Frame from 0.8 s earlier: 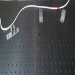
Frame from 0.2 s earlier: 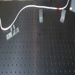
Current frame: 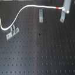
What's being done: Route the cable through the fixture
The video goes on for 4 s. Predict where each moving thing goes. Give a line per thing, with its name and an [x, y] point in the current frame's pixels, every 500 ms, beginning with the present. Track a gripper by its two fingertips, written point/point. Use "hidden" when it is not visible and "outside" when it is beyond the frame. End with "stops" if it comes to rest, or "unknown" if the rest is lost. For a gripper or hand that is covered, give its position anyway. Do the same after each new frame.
white cable with tape marks: [32, 6] [37, 5] [38, 5] [36, 4] [36, 3] [37, 3] [38, 3] [38, 3] [37, 3]
robot gripper: outside [65, 3]/[64, 2] [60, 5]/[59, 4] [57, 7]/[56, 6] [56, 7]/[55, 6] [58, 6]/[57, 5] [62, 5]/[61, 4] [61, 6]/[60, 5] [58, 10]/[58, 8]

